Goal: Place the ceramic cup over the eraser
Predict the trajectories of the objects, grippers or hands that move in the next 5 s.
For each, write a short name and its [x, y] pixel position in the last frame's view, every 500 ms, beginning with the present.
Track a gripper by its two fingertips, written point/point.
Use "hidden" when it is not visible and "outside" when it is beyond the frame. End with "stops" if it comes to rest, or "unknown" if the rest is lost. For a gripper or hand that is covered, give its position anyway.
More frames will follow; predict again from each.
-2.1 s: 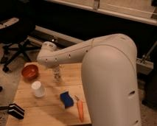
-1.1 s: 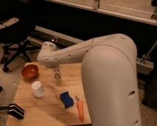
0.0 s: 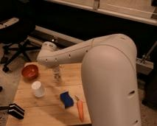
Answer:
white ceramic cup: [38, 89] [38, 89] [38, 89] [38, 89] [38, 89] [38, 89] [38, 89] [38, 89] [39, 88] [38, 86] [36, 83]
robot's right gripper: [45, 68]/[62, 65] [45, 68]/[62, 64] [42, 67]/[59, 62] [30, 72]/[48, 64] [28, 81]/[43, 70] [30, 85]/[45, 75] [30, 88]/[45, 78] [29, 90]/[43, 79] [33, 89]/[43, 81] [37, 84]/[39, 82] [34, 78]/[35, 77]

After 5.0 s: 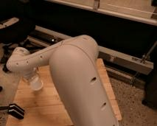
white ceramic cup: [36, 83] [29, 83] [23, 85] [22, 85] [21, 86] [17, 87] [9, 93] [2, 100] [6, 103] [8, 104] [9, 105]
robot's right gripper: [34, 78]/[35, 77] [26, 79]/[27, 78] [19, 81]/[20, 80] [18, 82]/[19, 81] [18, 82]/[19, 81] [14, 83]/[15, 82] [0, 89]/[1, 87] outside outside/[0, 97] [1, 101]/[2, 99] [5, 100]/[6, 99]

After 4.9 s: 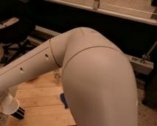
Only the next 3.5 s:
white ceramic cup: [10, 104] [8, 105] [10, 108] [12, 110] [14, 111] [15, 110] [17, 112] [17, 112]
robot's right gripper: [4, 100]/[5, 99] [4, 100]/[5, 99] [3, 103]/[4, 101] [7, 105]/[8, 103] [8, 108]/[10, 102] [5, 115]/[13, 97] [5, 117]/[13, 95] [6, 117]/[14, 95]

